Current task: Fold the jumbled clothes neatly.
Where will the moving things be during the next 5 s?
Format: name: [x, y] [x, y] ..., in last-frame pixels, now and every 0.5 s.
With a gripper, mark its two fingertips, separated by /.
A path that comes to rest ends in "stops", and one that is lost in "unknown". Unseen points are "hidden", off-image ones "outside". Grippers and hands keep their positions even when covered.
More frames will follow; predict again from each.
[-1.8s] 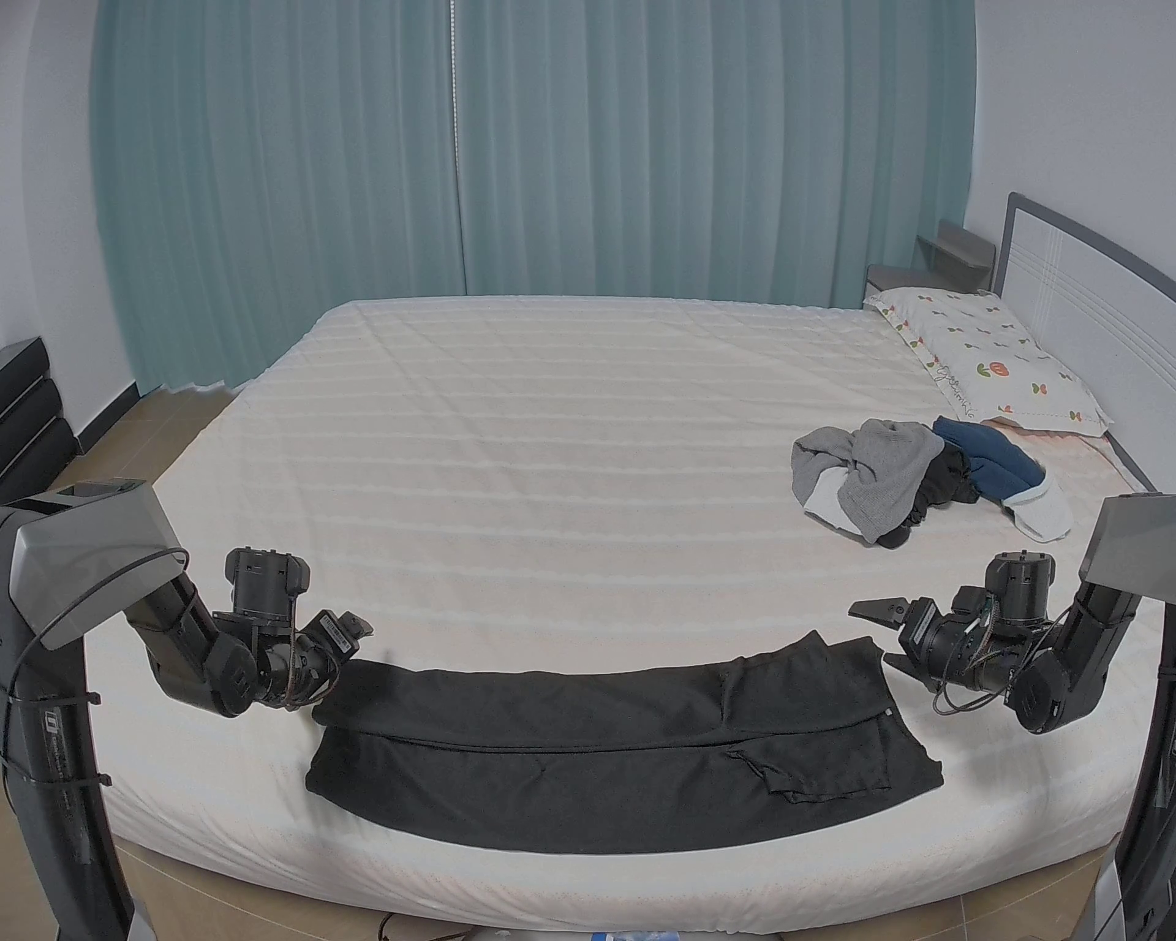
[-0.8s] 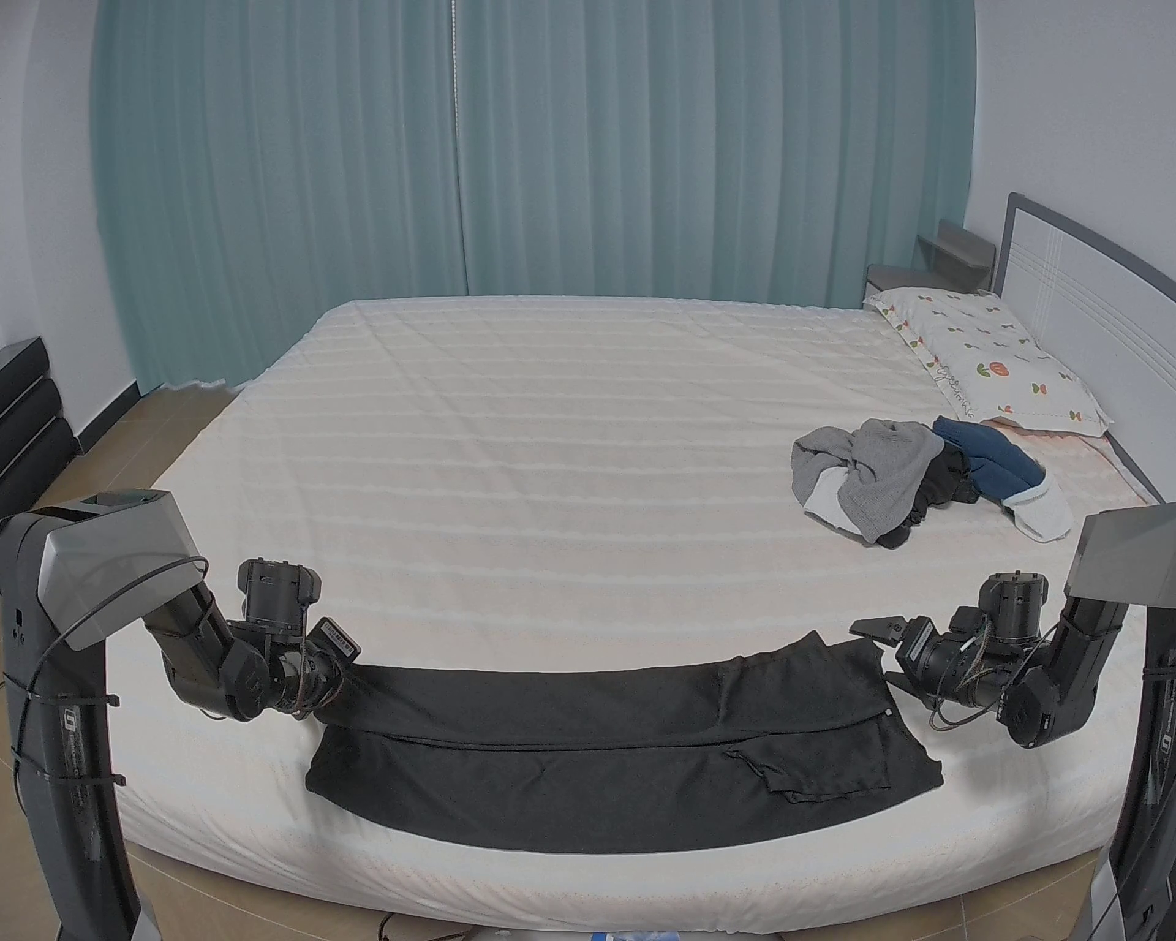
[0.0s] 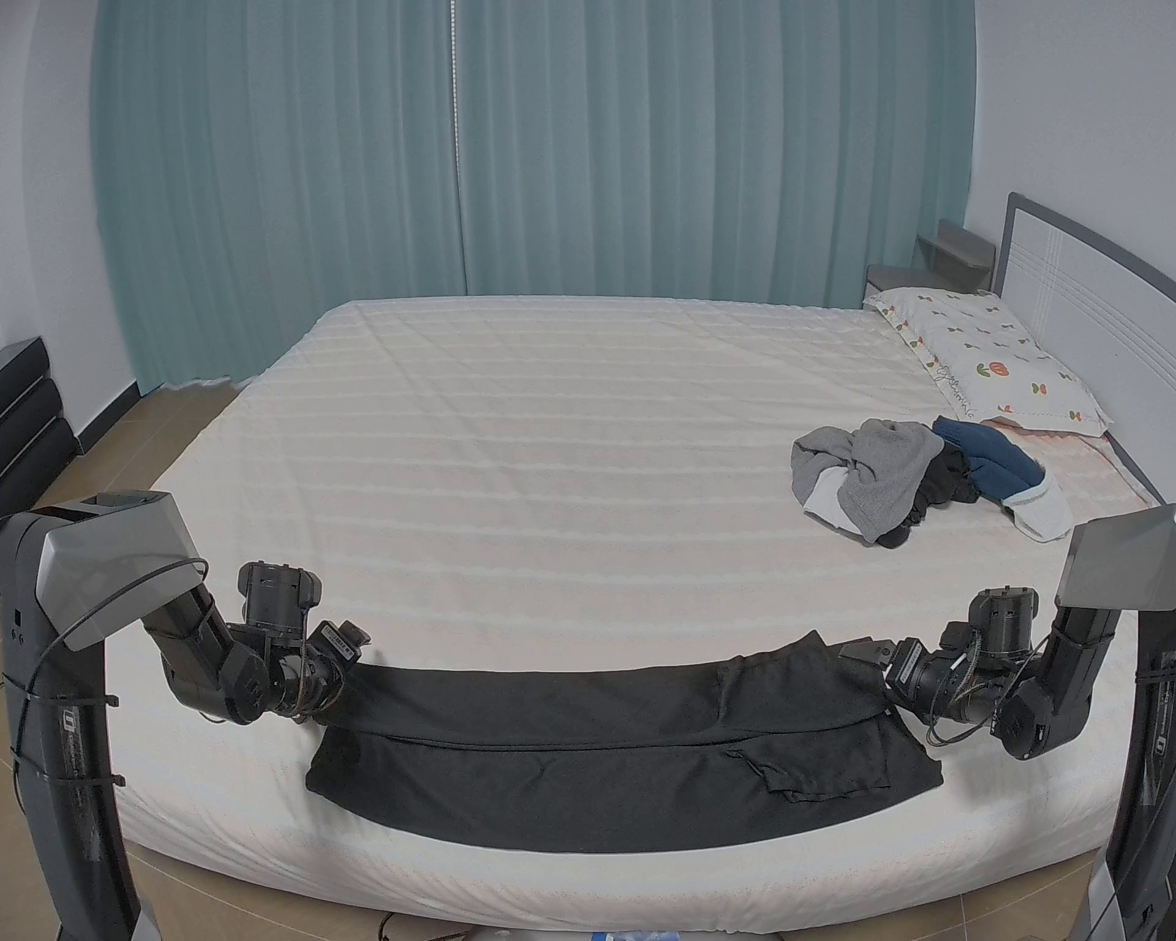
black shirt: [628, 754] [628, 754] [628, 754] [627, 720] [623, 695] stops
robot's left gripper: [317, 697]/[364, 641] [316, 701]/[363, 646] [307, 702]/[356, 646] [303, 703]/[353, 646] [316, 721]/[373, 674] [319, 724]/[369, 687] [320, 735]/[324, 733] [315, 745]/[329, 739] [282, 733]/[348, 701] [312, 697]/[370, 654] [322, 702]/[381, 664]
robot's right gripper: [846, 644]/[884, 684] [873, 676]/[875, 678] [868, 660]/[898, 686] [881, 627]/[916, 671] [878, 630]/[912, 674] [873, 634]/[908, 677] stops

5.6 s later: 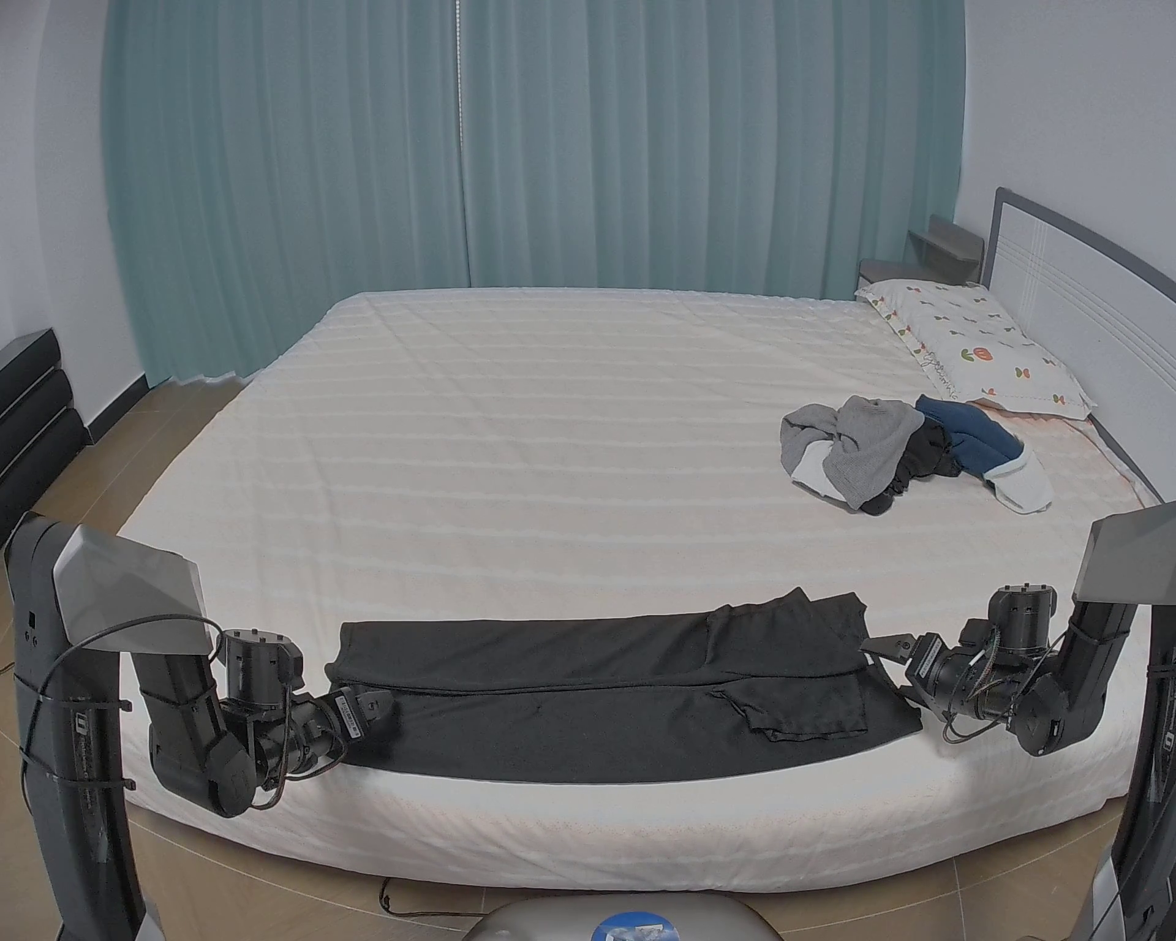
black shirt: [617, 697] [617, 697] [617, 697] [617, 697] [617, 697] [617, 697] [617, 697] [618, 696] [619, 692] [620, 678] [621, 662]
robot's left gripper: [319, 720]/[385, 697] [292, 728]/[358, 704] [268, 732]/[332, 704] [258, 695]/[317, 658] [308, 661]/[370, 631] [334, 682]/[398, 658] [327, 680]/[395, 665] [343, 684]/[387, 675] [360, 672]/[365, 671] [364, 664]/[368, 662] [376, 637]/[381, 635]

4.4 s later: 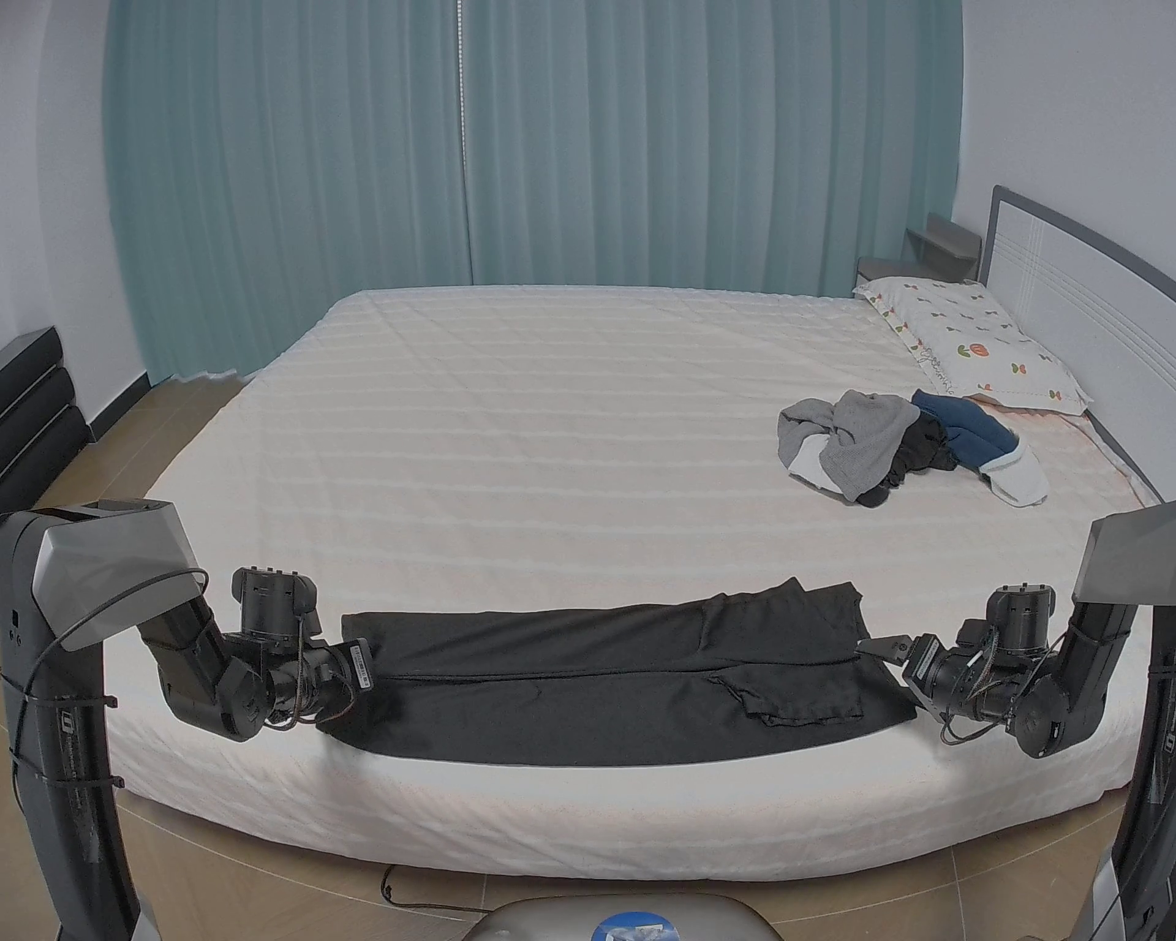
black shirt: [619, 682] [621, 662] [601, 662] [564, 662] [518, 662] [469, 663] [456, 667] [446, 669] [444, 668] [460, 668] [527, 670]
robot's left gripper: [362, 666]/[367, 665] [373, 639]/[377, 637] [375, 625]/[380, 623] [396, 611]/[401, 609] [449, 608]/[455, 606] [506, 607]/[512, 605] [529, 623]/[535, 621] [491, 633]/[575, 605] [434, 612]/[511, 568] [379, 649]/[438, 590] [361, 658]/[414, 596]
robot's right gripper: [863, 640]/[899, 682] [867, 633]/[903, 676] [868, 632]/[903, 675] [868, 632]/[903, 677] [867, 634]/[902, 678] [867, 634]/[902, 678] [866, 636]/[901, 680] [866, 636]/[901, 680] [865, 637]/[901, 680] [865, 629]/[902, 672] [814, 637]/[863, 673]

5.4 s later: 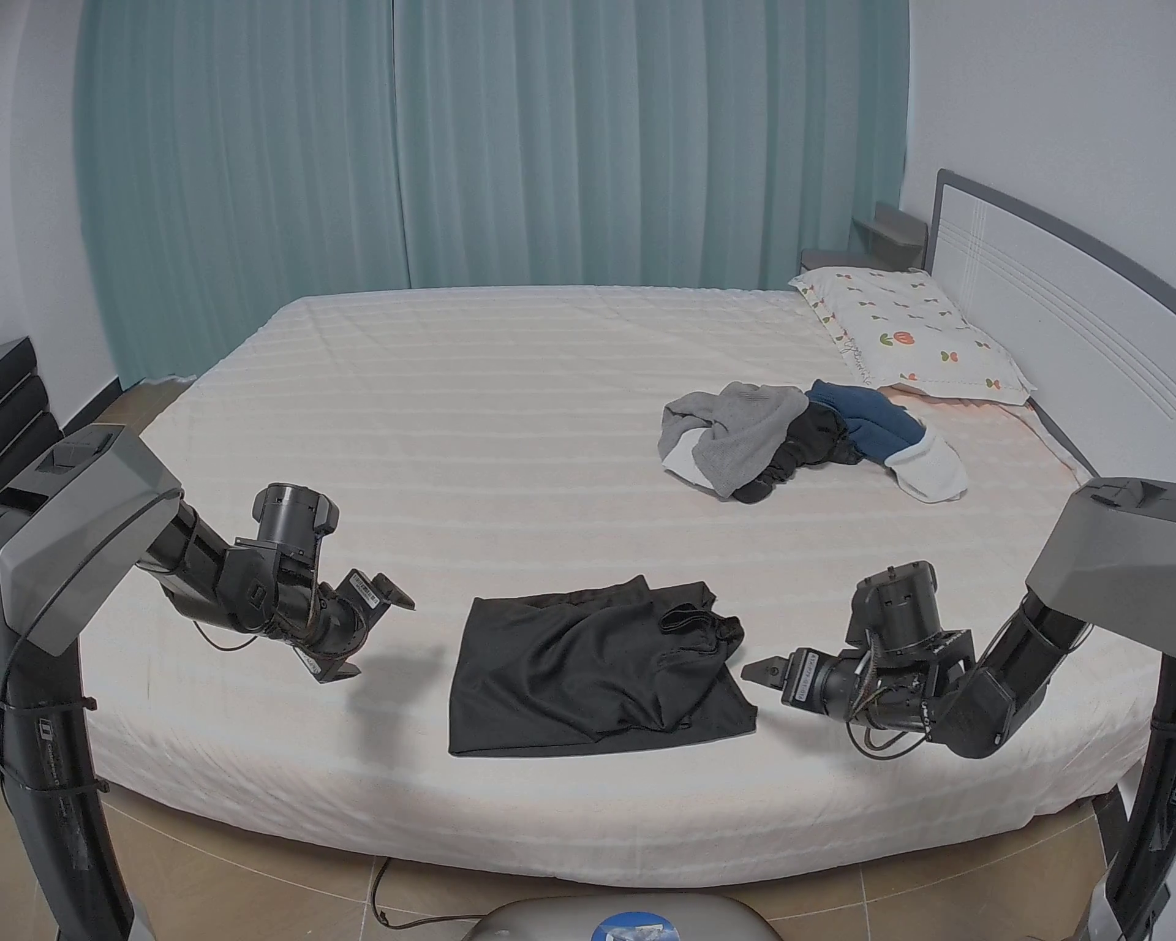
black shirt: [599, 673] [652, 675] [664, 677] [673, 682] [675, 696] [677, 705] [679, 713] [680, 719] [680, 719] [680, 719] [648, 721]
robot's left gripper: [358, 668]/[410, 608] [359, 680]/[412, 621] [360, 682]/[412, 624] [358, 682]/[412, 625] [357, 683]/[410, 625] [358, 679]/[410, 620] [358, 681]/[411, 623] [358, 681]/[411, 623] [366, 678]/[420, 620] [404, 694]/[461, 634] [435, 695]/[495, 634]
robot's right gripper: [749, 663]/[820, 687] [715, 644]/[793, 660] [756, 677]/[834, 684] [806, 686]/[878, 697] [814, 635]/[876, 659] [766, 583]/[824, 617] [747, 603]/[806, 631] [795, 617]/[798, 619] [804, 613]/[810, 617] [789, 629]/[842, 662] [782, 668]/[833, 696]

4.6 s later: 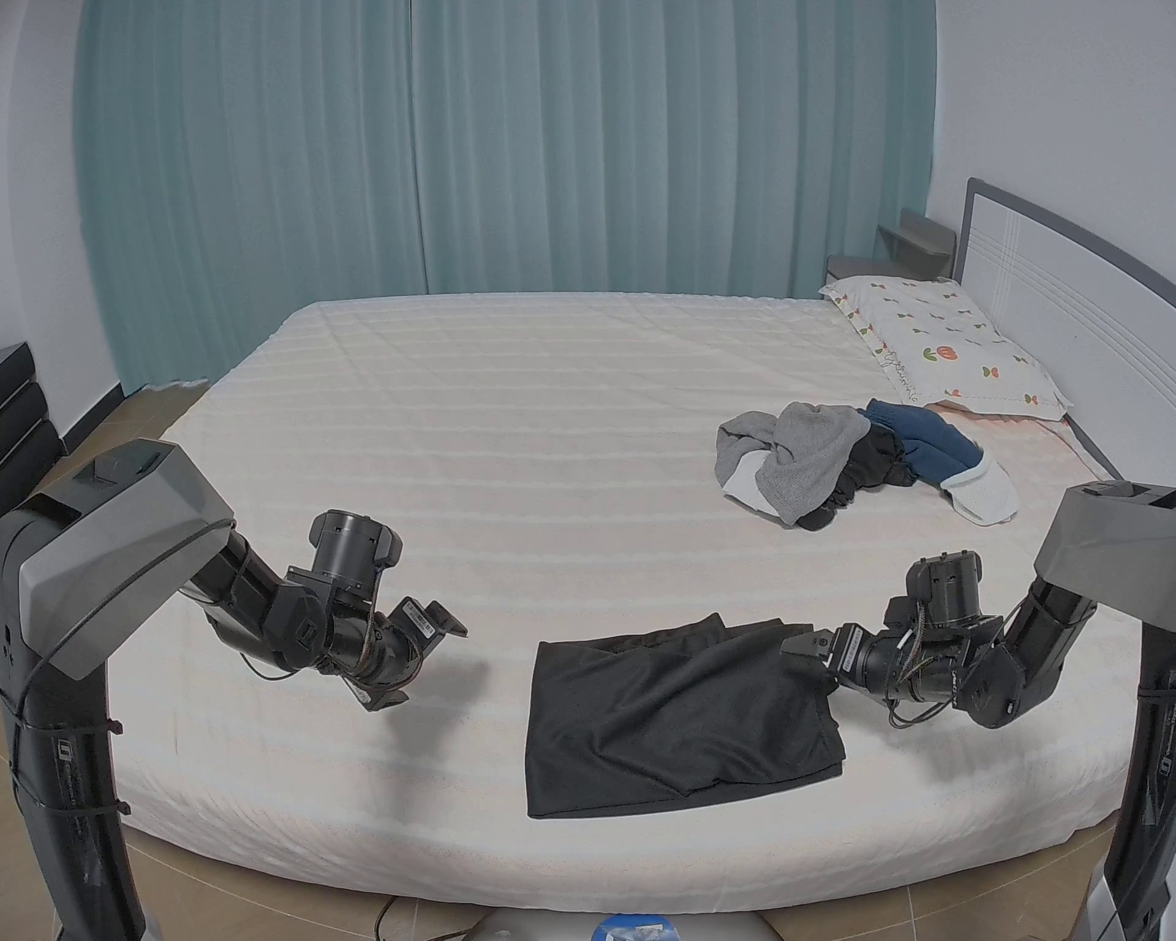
black shirt: [680, 719] [643, 722] [615, 727] stops
robot's left gripper: [408, 695]/[464, 635] [437, 692]/[497, 632] [434, 661]/[493, 604] [443, 678]/[505, 626] [469, 656]/[472, 653] [465, 663]/[468, 660] [462, 664]/[465, 662] [456, 672]/[470, 661] [426, 696]/[485, 643] [404, 694]/[458, 635] [401, 691]/[455, 633]
robot's right gripper: [787, 639]/[841, 671] [778, 675]/[831, 702] [746, 687]/[801, 709] [723, 715]/[781, 732] [714, 716]/[775, 732] [724, 720]/[759, 729] [762, 735]/[766, 736] [755, 740]/[779, 744] [726, 645]/[783, 669] [714, 615]/[765, 647] [740, 629]/[742, 630]

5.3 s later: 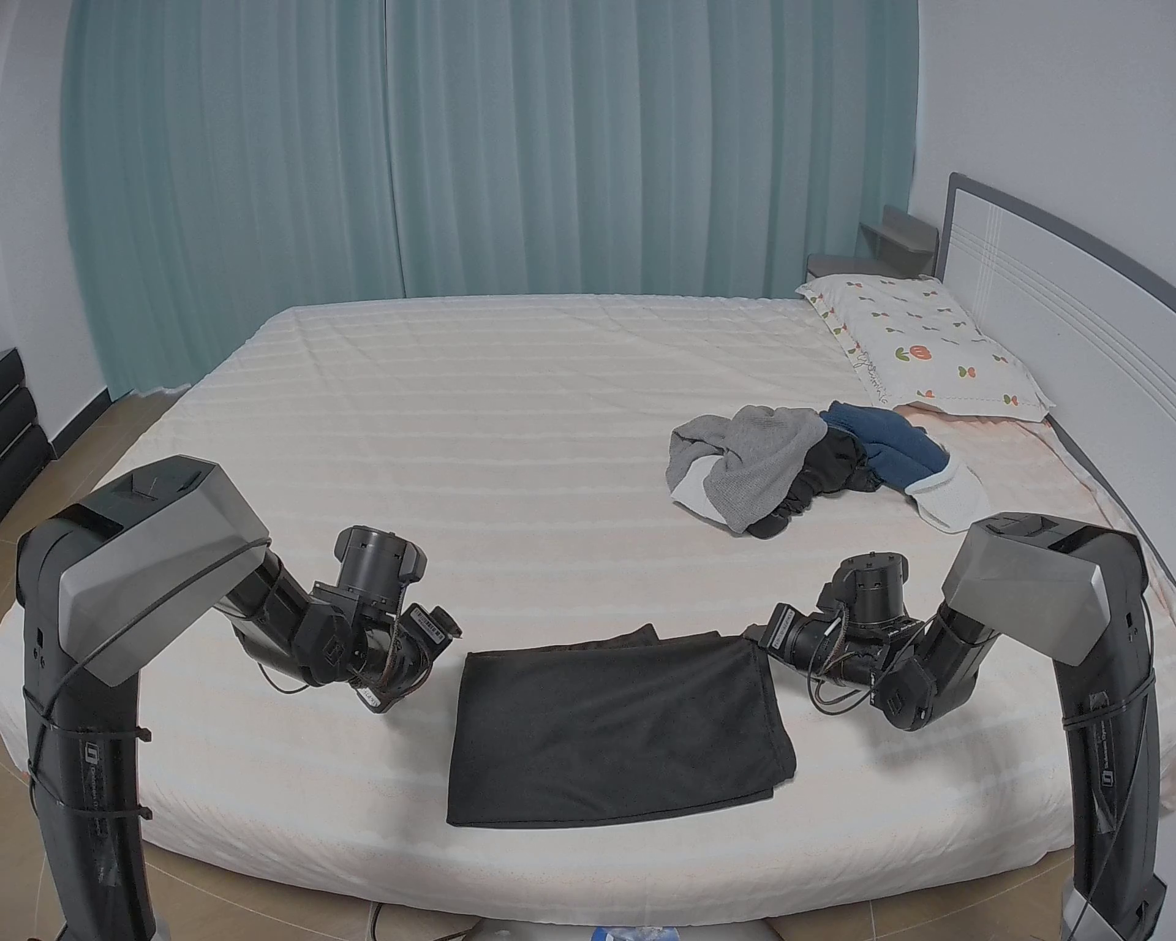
robot's left gripper: [401, 693]/[456, 635] [401, 694]/[456, 636] [403, 694]/[458, 636] [403, 695]/[459, 638] [404, 696]/[459, 639] [403, 695]/[459, 638] [406, 704]/[463, 648] [445, 715]/[515, 684] [452, 723]/[524, 698] [483, 715]/[488, 713] [479, 714]/[484, 712]
robot's right gripper: [750, 623]/[753, 625] [746, 621]/[759, 629] [747, 629]/[800, 661] [753, 714]/[810, 737] [787, 750]/[790, 751] [795, 760]/[799, 761] [769, 731]/[827, 749] stops

